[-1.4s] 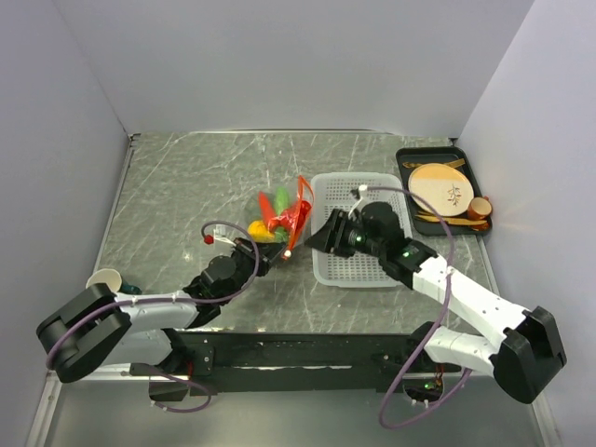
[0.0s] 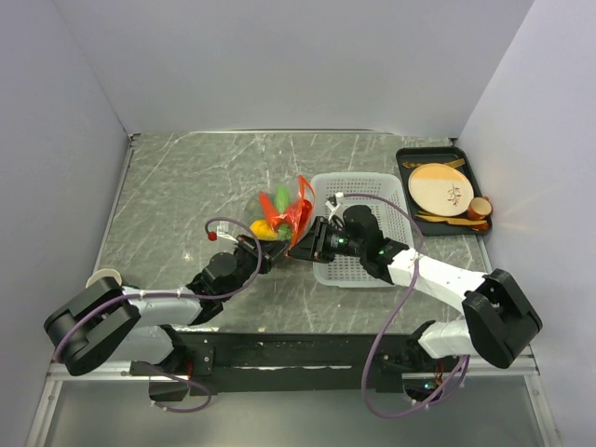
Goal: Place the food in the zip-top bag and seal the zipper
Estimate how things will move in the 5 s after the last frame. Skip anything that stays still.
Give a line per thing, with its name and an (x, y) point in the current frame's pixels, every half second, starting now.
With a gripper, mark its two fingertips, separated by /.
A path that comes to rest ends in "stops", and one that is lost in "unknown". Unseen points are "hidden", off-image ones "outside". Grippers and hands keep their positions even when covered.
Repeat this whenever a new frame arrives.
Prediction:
clear zip-top bag of toy food with orange zipper: (279, 215) (279, 215) (280, 215) (279, 215) (279, 216) (279, 218) (279, 220) (276, 221) (273, 224) (271, 227) (269, 229)
robot's left gripper: (289, 241)/(289, 240) (290, 240)/(290, 240) (290, 242)/(291, 238) (290, 240)/(290, 240) (291, 242)/(291, 242) (296, 249)/(296, 249) (294, 250)/(294, 250) (285, 252)/(285, 252) (277, 256)/(277, 256) (270, 262)/(270, 262) (268, 267)/(268, 267)
robot's right gripper: (288, 251)/(293, 253) (289, 249)/(291, 250) (290, 248)/(291, 248) (291, 245)/(292, 246) (294, 244)/(295, 244) (300, 237)/(301, 238) (303, 226)/(304, 227) (300, 221)/(301, 222) (300, 218)/(301, 219) (304, 205)/(305, 206) (308, 190)/(310, 190)

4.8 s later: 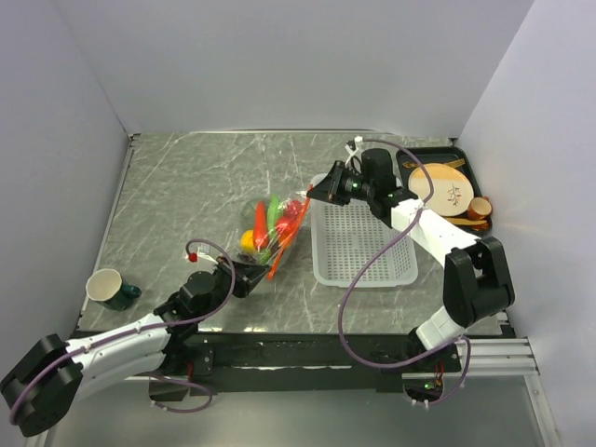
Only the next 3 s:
robot's left gripper: (268, 266)/(268, 266) (268, 267)/(268, 267) (268, 267)/(268, 266) (254, 263)/(266, 249) (235, 248)/(254, 232) (242, 231)/(269, 220) (225, 206)/(253, 199)
robot's right gripper: (309, 193)/(310, 193) (308, 186)/(309, 187) (304, 185)/(305, 185) (306, 185)/(308, 186) (315, 182)/(324, 184) (333, 186)/(345, 188) (310, 207)/(322, 209)

